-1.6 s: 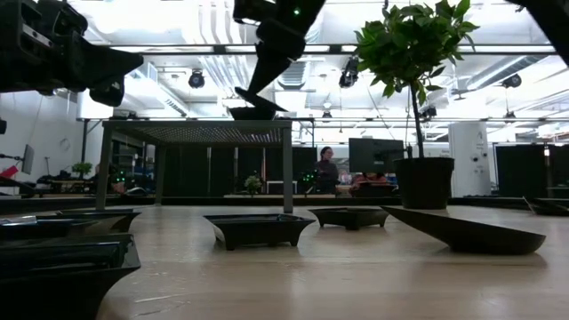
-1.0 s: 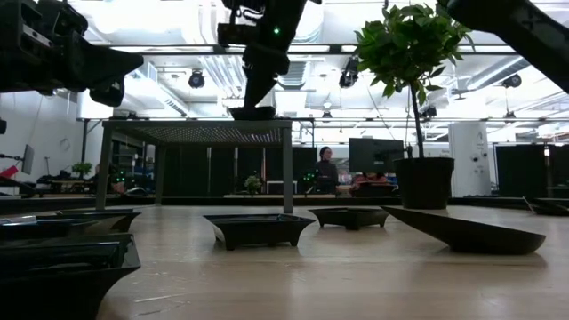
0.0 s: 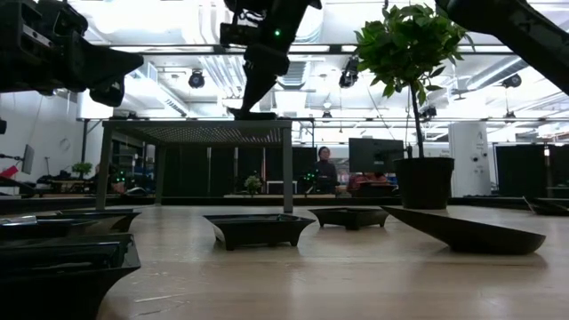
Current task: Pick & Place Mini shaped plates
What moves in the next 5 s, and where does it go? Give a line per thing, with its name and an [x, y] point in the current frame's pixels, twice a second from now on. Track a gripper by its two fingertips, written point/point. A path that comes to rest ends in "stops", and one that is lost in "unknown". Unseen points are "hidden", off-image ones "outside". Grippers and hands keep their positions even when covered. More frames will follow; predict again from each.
robot's right gripper: [244, 113]/[244, 113] [246, 113]/[246, 113] [245, 112]/[245, 112] [245, 112]/[246, 112] [263, 89]/[264, 90] [289, 63]/[289, 67] [356, 56]/[356, 62] [547, 100]/[536, 104] outside outside outside

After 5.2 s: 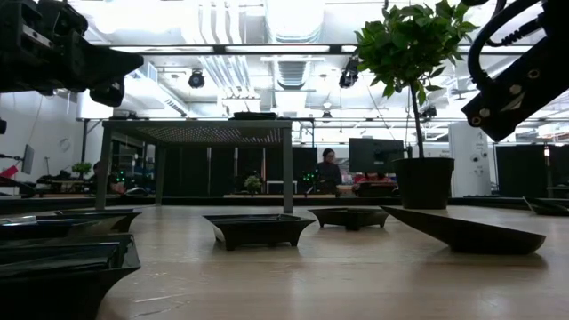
small black oval plate: hidden [549, 204] [397, 122] [293, 77] [264, 87] [248, 95] [247, 105] [246, 116] stops
robot's right gripper: outside outside [379, 103]/[379, 103] [296, 80]/[296, 80] [267, 88]/[267, 88] [254, 97]/[254, 97] [254, 108]/[254, 108] [257, 112]/[256, 112] [270, 101]/[266, 95] [301, 105]/[299, 102] [346, 128]/[348, 126]

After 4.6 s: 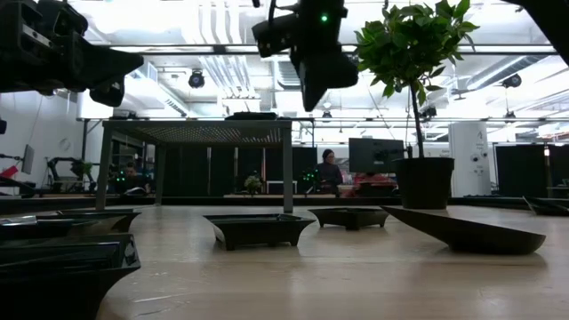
black teardrop-shaped plate: [549, 207] [549, 207] [549, 207] [549, 207] [549, 207] [549, 207] [549, 207] [534, 205] [492, 195] [415, 163] [373, 143]
robot's right gripper: [308, 110]/[307, 107] [358, 136]/[359, 133] [463, 173]/[461, 168] [545, 181]/[541, 168] outside [567, 212]/[567, 201] [561, 215]/[562, 208] [556, 215]/[556, 215] [504, 203]/[504, 203] [389, 144]/[389, 144] [399, 147]/[399, 147]

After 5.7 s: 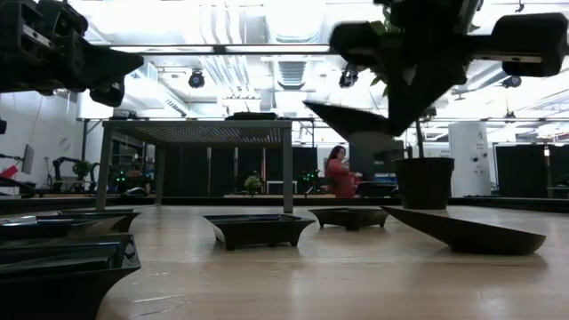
black teardrop-shaped plate: [356, 125] [293, 62] hidden hidden hidden hidden hidden hidden hidden hidden hidden
robot's left gripper: [138, 65]/[138, 65] [142, 61]/[142, 61] [145, 42]/[145, 42] [157, 27]/[147, 15] outside outside outside outside outside outside outside
robot's right gripper: [397, 137]/[397, 136] [336, 95]/[336, 95] [283, 44]/[282, 44] outside outside outside outside outside outside outside outside

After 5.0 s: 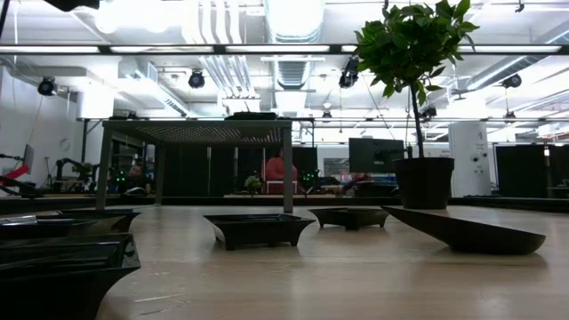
black teardrop-shaped plate: hidden hidden [233, 80] [242, 93] [246, 99] [246, 109] [244, 115] stops
robot's left gripper: outside outside [229, 58]/[229, 58] [245, 82]/[245, 82] [248, 88]/[248, 88] [245, 93]/[245, 93] [241, 87]/[247, 83] [241, 66]/[246, 59] [244, 48]/[248, 39] [247, 12]/outside [245, 3]/outside
robot's right gripper: outside outside/[250, 7] outside/[270, 9] [301, 9]/[284, 41] [300, 8]/[283, 40] [298, 11]/[281, 43] [297, 11]/[280, 43] [296, 17]/[279, 47] [322, 50]/[302, 78] [322, 52]/[302, 80] [318, 44]/[299, 73]

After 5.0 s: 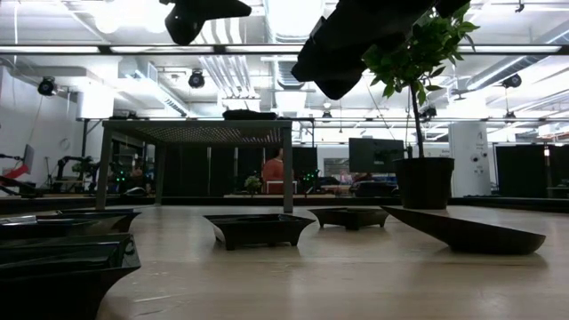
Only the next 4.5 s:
black teardrop-shaped plate: [469, 233] [469, 233] [469, 233] [469, 233] [469, 233] [469, 233] [469, 233] [471, 233] [485, 234] [492, 235]
robot's left gripper: [245, 3]/outside outside [241, 24]/[239, 5] [237, 80]/[234, 65] [245, 77]/[243, 61] [245, 77]/[242, 61] [245, 76]/[242, 62] [246, 76]/[243, 61] [247, 75]/[244, 60] [255, 58]/[252, 42]
robot's right gripper: [318, 44]/[299, 73] [323, 51]/[303, 80] [367, 102]/[346, 125] [360, 141]/[350, 155] [429, 179]/[416, 188] [522, 179]/[501, 194] [546, 160]/[502, 173] [512, 210]/[479, 212] [524, 240]/[499, 238] [522, 244]/[521, 244]

